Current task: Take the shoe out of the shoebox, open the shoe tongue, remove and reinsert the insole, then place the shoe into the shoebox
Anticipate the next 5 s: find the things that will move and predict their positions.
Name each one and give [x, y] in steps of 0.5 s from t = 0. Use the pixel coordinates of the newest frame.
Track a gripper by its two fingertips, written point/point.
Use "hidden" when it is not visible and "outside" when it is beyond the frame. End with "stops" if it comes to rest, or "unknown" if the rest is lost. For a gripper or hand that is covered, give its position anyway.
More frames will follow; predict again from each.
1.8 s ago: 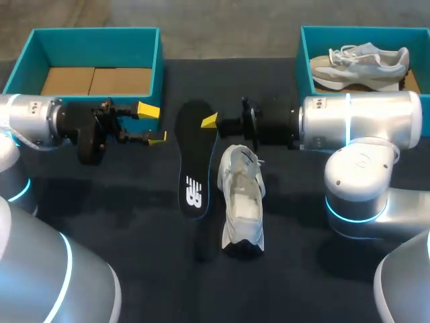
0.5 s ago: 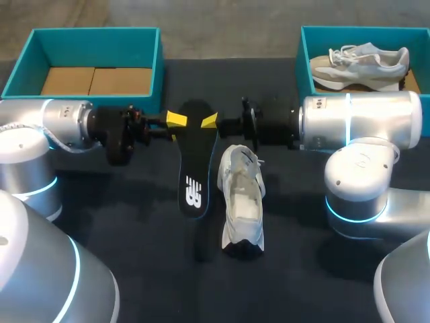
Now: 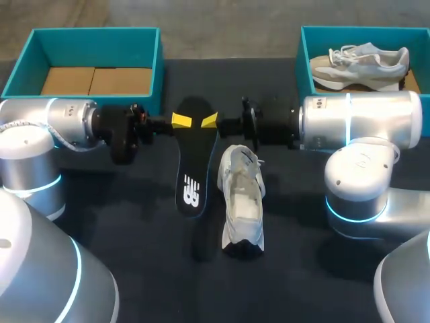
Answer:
black insole with white logo: [194, 154] [198, 153] [198, 153] [201, 166] [202, 181] [203, 199] [207, 205] [209, 209] [214, 225] [214, 234] [218, 246]
robot's left gripper: [190, 123]/[191, 126] [193, 124]/[193, 126] [192, 123]/[192, 125] [199, 134]/[199, 136] [199, 147]/[199, 149] [203, 172]/[203, 174] [206, 170]/[206, 172] [207, 172]/[207, 174] [215, 191]/[215, 193] [215, 199]/[215, 202] [219, 214]/[218, 216]
robot's right gripper: [202, 125]/[203, 126] [202, 123]/[204, 129] [204, 115]/[216, 142] [230, 126]/[245, 154] [261, 151]/[278, 179] [278, 169]/[297, 197] [289, 170]/[308, 198] [292, 171]/[311, 198] [297, 184]/[316, 211] [301, 200]/[321, 226] [303, 216]/[323, 242]

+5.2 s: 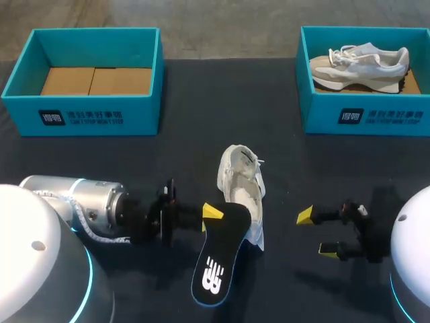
black insole with white logo: [220, 252] [226, 248] [226, 247] [225, 248] [223, 250] [217, 246] [213, 243] [212, 242] [214, 242] [218, 240] [219, 238]
robot's left gripper: [221, 217]/[221, 220] [228, 215]/[228, 217] [228, 214]/[228, 216] [226, 216]/[226, 219] [224, 218]/[224, 220] [218, 213]/[218, 215] [214, 212]/[213, 215] [212, 212]/[212, 214] [215, 212]/[215, 214] [219, 210]/[219, 212] [222, 209]/[222, 211]
robot's right gripper: [300, 221]/[320, 247] [291, 213]/[308, 241] [282, 216]/[299, 243] [272, 214]/[289, 242] [267, 211]/[284, 238] stops

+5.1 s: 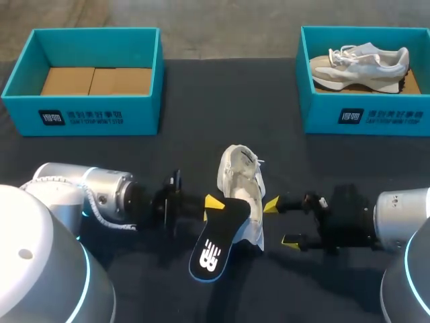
black insole with white logo: [219, 238] [221, 237] [225, 237] [229, 235] [232, 236] [235, 233] [237, 231] [239, 229] [241, 226] stops
robot's left gripper: [223, 208]/[223, 211] [225, 208]/[225, 210] [230, 208]/[230, 210] [233, 207]/[233, 210] [235, 210]/[235, 212] [237, 208]/[237, 210] [237, 206]/[237, 209] [238, 205]/[238, 207] stops

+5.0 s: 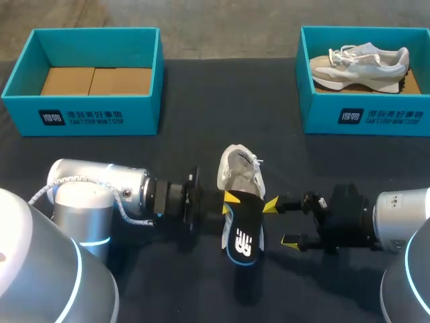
black insole with white logo: [244, 225] [245, 231] [246, 231] [247, 231] [247, 230] [246, 227] [244, 223] [243, 217] [245, 213] stops
robot's left gripper: [239, 202]/[239, 205] [240, 203]/[240, 206] [242, 198]/[240, 210] [242, 201]/[239, 215] [240, 203]/[238, 215] [238, 210]/[238, 212] [237, 208]/[237, 210] [236, 206]/[236, 207] [237, 205]/[237, 207] [237, 203]/[237, 204] [238, 201]/[238, 202]

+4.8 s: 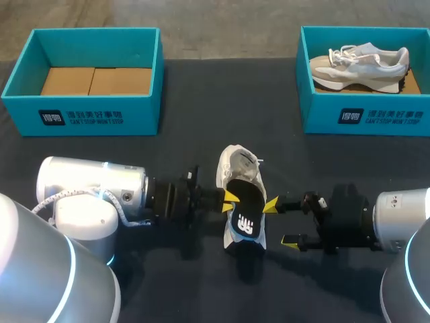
black insole with white logo: [245, 209] [245, 215] [245, 215] [245, 213] [245, 211] [244, 208] [244, 207] [245, 207] [245, 206] [245, 202] [244, 197]
robot's left gripper: [238, 201]/[238, 202] [240, 198]/[238, 207] [245, 201]/[243, 209] [248, 205]/[247, 208] [247, 206]/[246, 208] [245, 202]/[244, 204] [245, 200]/[244, 202] [248, 199]/[246, 209] [248, 203]/[246, 212] [247, 208]/[246, 211] [245, 204]/[245, 206]

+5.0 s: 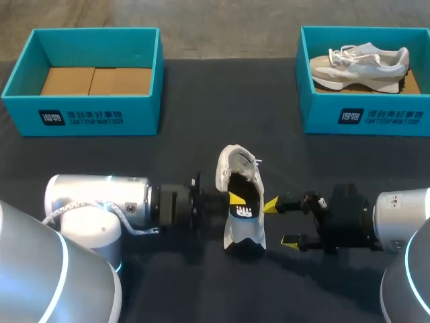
robot's left gripper: [245, 204]/[245, 206] [244, 200]/[244, 202] [248, 198]/[247, 208] [247, 206]/[247, 210] [246, 208]/[245, 210] [246, 203]/[245, 205] [247, 196]/[245, 207] [244, 201]/[243, 209] [243, 206]/[243, 207] [244, 203]/[244, 204] [247, 194]/[245, 209]

